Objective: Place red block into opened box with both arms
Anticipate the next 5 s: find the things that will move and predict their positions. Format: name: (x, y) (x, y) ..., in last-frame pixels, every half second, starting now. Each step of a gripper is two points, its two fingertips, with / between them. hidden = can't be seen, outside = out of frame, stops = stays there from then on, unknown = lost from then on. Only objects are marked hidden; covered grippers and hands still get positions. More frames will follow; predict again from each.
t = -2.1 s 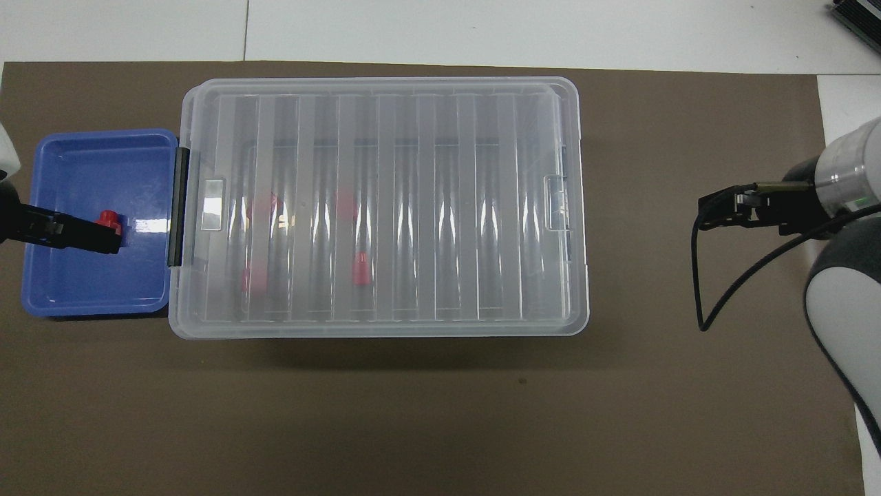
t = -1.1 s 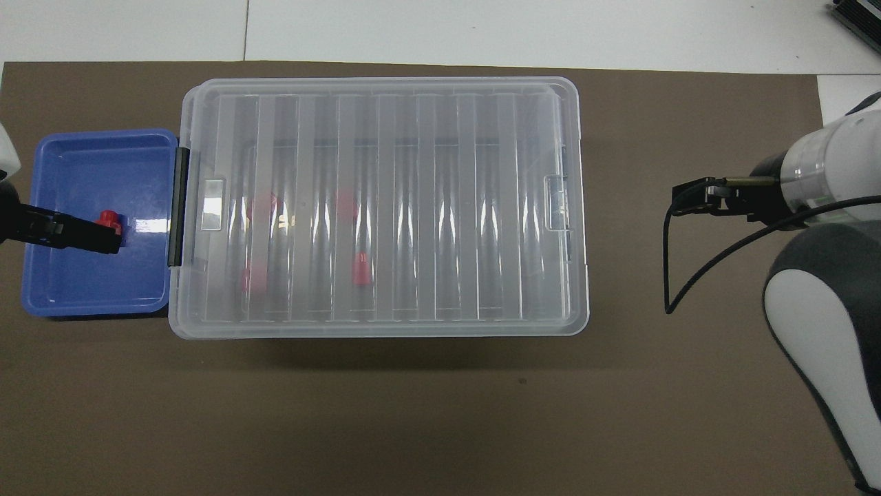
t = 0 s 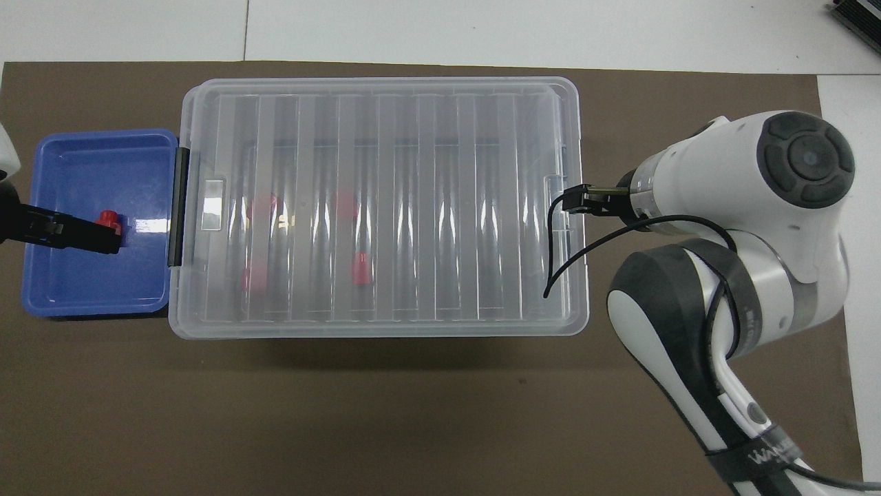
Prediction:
clear ribbed plastic lid: (380, 207) (380, 207) (383, 207) (420, 207) (462, 207) (492, 205) (507, 205) (518, 205) (524, 205) stops
red block: (107, 227) (107, 227) (107, 227) (107, 227) (107, 227) (107, 227) (107, 227) (107, 227) (107, 227) (71, 225) (57, 213)
robot's left gripper: (111, 242)/(37, 228) (111, 242)/(37, 228) (111, 242)/(37, 228) (111, 242)/(38, 229) (23, 214)/outside (87, 211)/(25, 210) (84, 225)/(27, 226) (127, 232)/(77, 232) (115, 231)/(95, 231) (94, 235)/(74, 235) (62, 209)/(38, 217)
robot's right gripper: (629, 215)/(573, 209) (630, 222)/(575, 217) (637, 225)/(581, 222) (668, 222)/(612, 227) (701, 219)/(646, 230) (733, 215)/(679, 230) (749, 214)/(696, 231) (759, 214)/(706, 231) (763, 214)/(709, 231) (766, 214)/(712, 231) (780, 210)/(719, 225)

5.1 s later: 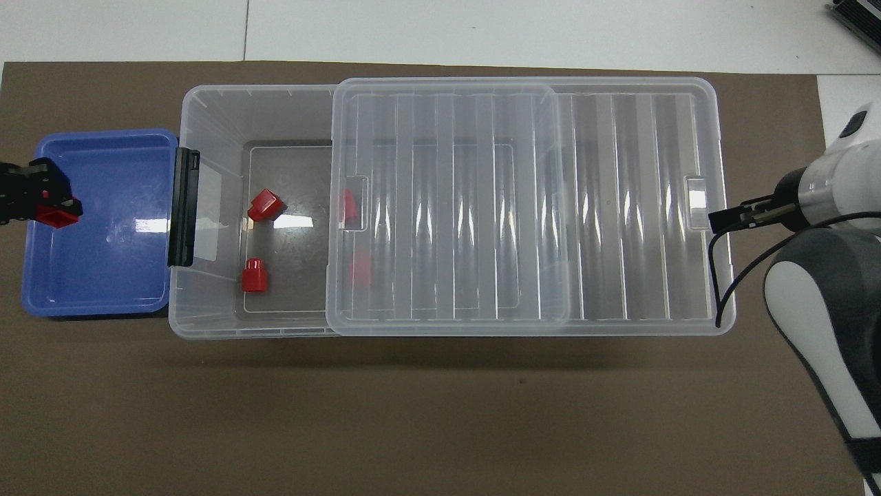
red block: (55, 211) (165, 221) (271, 234) (287, 246) (305, 248) stops
robot's left gripper: (97, 202)/(74, 212) (248, 182)/(231, 198) (286, 234)/(271, 247) (306, 241)/(292, 253) (312, 243)/(298, 254) (312, 239)/(291, 254) (302, 217)/(266, 243) (233, 214)/(184, 235) (69, 230)/(4, 238) (81, 228)/(4, 233) (55, 234)/outside
robot's right gripper: (778, 209)/(715, 223) (779, 206)/(709, 208) (783, 211)/(713, 203) (785, 219)/(715, 212) (789, 216)/(718, 209) (791, 217)/(719, 210) (795, 217)/(724, 209) (770, 199)/(751, 197) (768, 194)/(768, 194) (775, 202)/(774, 201) (749, 199)/(748, 199)

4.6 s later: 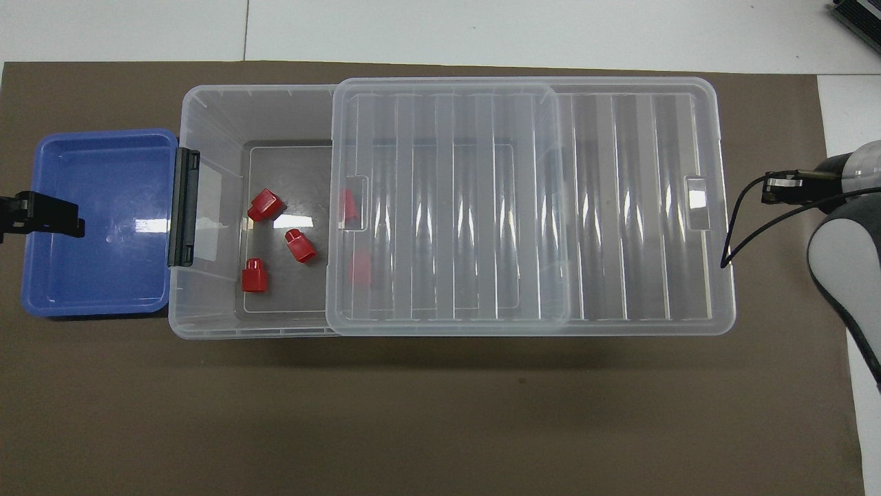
clear ribbed plastic lid: (527, 205) (526, 205) (516, 205) (509, 205) (462, 205) (432, 206) (414, 207) (410, 207) (410, 207) (410, 207) (397, 207)
robot's left gripper: (74, 227)/outside (45, 239)/outside (35, 242)/outside (50, 245)/outside (82, 259)/(2, 241) (94, 269)/(15, 248) stops
robot's right gripper: (768, 201)/(768, 201) (745, 198)/(745, 198) (724, 197)/(724, 197) (701, 198)/(700, 198) (667, 201)/(666, 201) (625, 206)/(624, 206) (613, 206)/(612, 206) (597, 208)/(597, 209) (638, 190)/(638, 190) (620, 201)/(619, 201) (597, 205)/(597, 205)

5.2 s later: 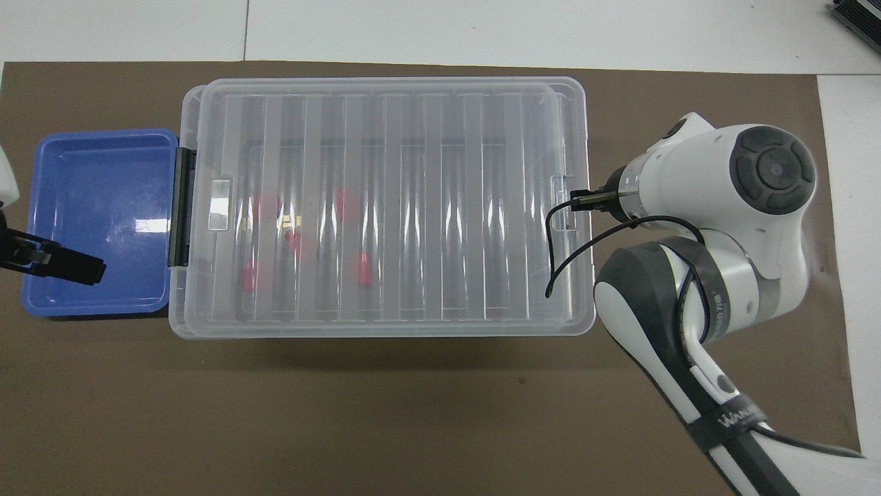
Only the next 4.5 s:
robot's right gripper: (591, 204)/(590, 204) (587, 205)/(587, 205) (622, 203)/(622, 203) (682, 218)/(681, 218) (726, 217)/(725, 217) (752, 216)/(716, 213) (785, 218)/(713, 210) (788, 220)/(716, 212) (785, 233)/(713, 225) (798, 228)/(725, 218)

